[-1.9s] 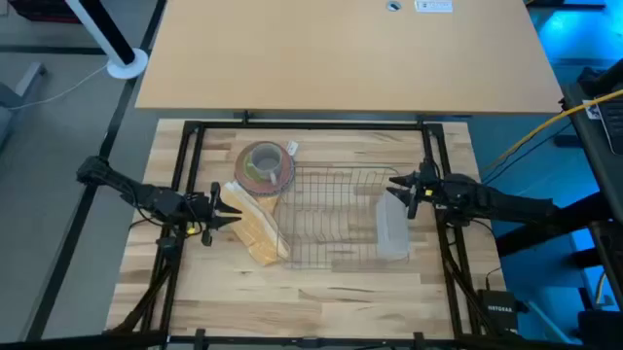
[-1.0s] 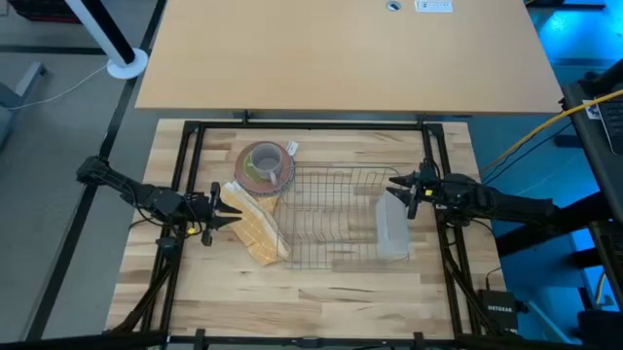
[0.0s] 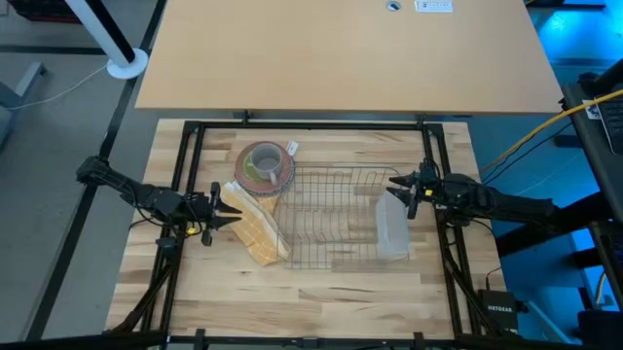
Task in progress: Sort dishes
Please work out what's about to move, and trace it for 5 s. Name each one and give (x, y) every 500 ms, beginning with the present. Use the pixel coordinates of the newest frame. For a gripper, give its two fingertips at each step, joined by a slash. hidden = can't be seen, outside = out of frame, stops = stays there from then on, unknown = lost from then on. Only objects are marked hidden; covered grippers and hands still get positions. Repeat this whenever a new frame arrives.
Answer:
robot's left gripper: (242, 214)/(242, 219) (242, 214)/(242, 219) (235, 201)/(234, 206) (246, 196)/(246, 200) (254, 191)/(254, 194) (255, 186)/(257, 191) (265, 187)/(269, 195) (273, 184)/(277, 192) (274, 175)/(279, 182) stops

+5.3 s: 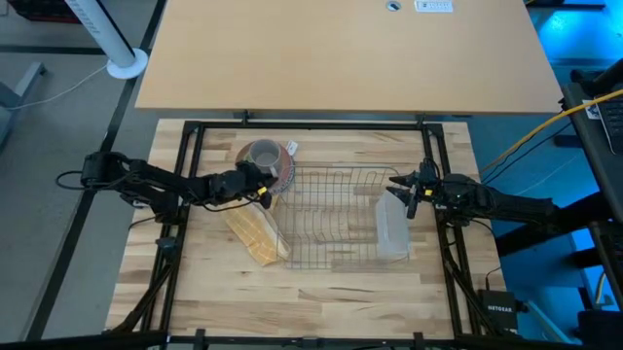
gray mug: (265, 157) (265, 156) (266, 156) (266, 156) (265, 154) (250, 151) (228, 146) (205, 142) (207, 141) (210, 140) (212, 141)
robot's left gripper: (276, 177)/(278, 180) (273, 172)/(279, 177) (275, 171)/(281, 175) (282, 171)/(287, 175) (284, 171)/(285, 172) (279, 161)/(280, 162) (249, 145)/(250, 145) (233, 146)/(234, 147) (232, 144)/(233, 144) (237, 143)/(238, 144) (238, 143)/(239, 143)

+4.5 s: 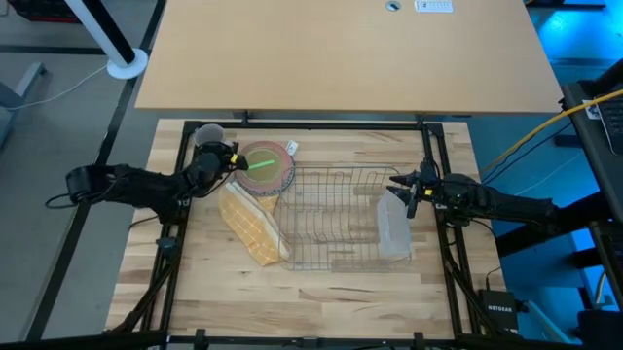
robot's left gripper: (237, 143)/(238, 144) (238, 143)/(239, 143) (240, 143)/(242, 143) (240, 148)/(245, 148) (243, 151)/(249, 150) (244, 149)/(249, 148) (241, 159)/(246, 158) (245, 171)/(249, 171) (255, 178)/(258, 181) (262, 169)/(263, 174) (274, 174)/(277, 180)

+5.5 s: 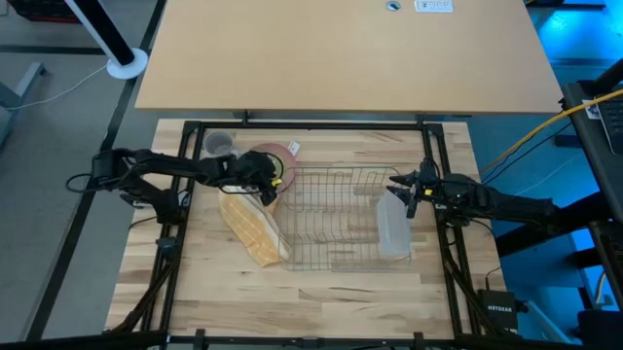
translucent green plate: (266, 168) (267, 169) (267, 166) (265, 163) (259, 157) (257, 152) (272, 172) (282, 190) (290, 208) (294, 218) (294, 218)
robot's left gripper: (277, 178)/(280, 184) (276, 180)/(279, 187) (275, 179)/(277, 182) (277, 178)/(277, 178) (270, 163)/(270, 163) (265, 157)/(265, 157) (270, 178)/(270, 178) (284, 207)/(284, 207) (289, 212)/(289, 212) stops

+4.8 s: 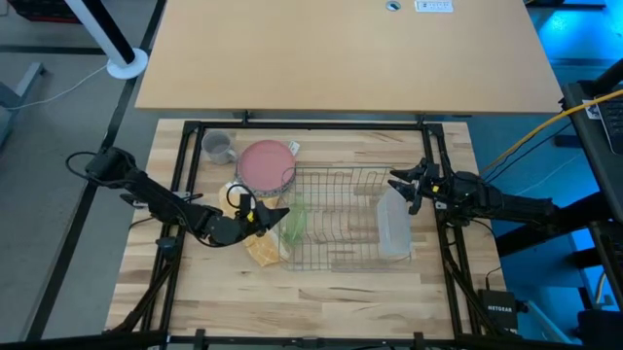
robot's left gripper: (290, 211)/(290, 211) (289, 210)/(290, 210) (289, 216)/(290, 216) (282, 209)/(283, 210) (250, 193)/(253, 197) (257, 190)/(260, 194) (258, 186)/(260, 191) (260, 186)/(261, 190) (261, 189)/(262, 193) (268, 189)/(268, 190) (269, 189)/(269, 189)

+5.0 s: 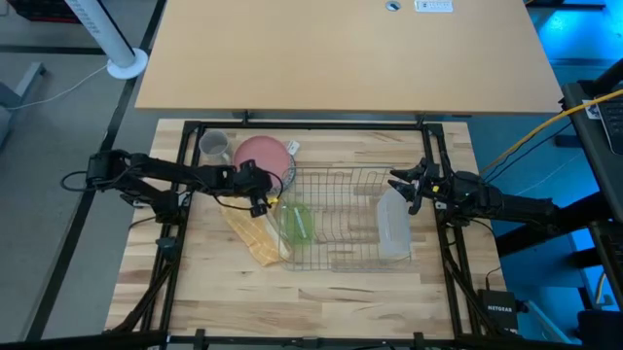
robot's right gripper: (388, 180)/(391, 172) (403, 158)/(405, 150) (365, 145)/(370, 137) (300, 127)/(305, 121) (282, 136)/(287, 132) (291, 143)/(297, 138) (293, 144)/(299, 140) (289, 145)/(295, 140) stops

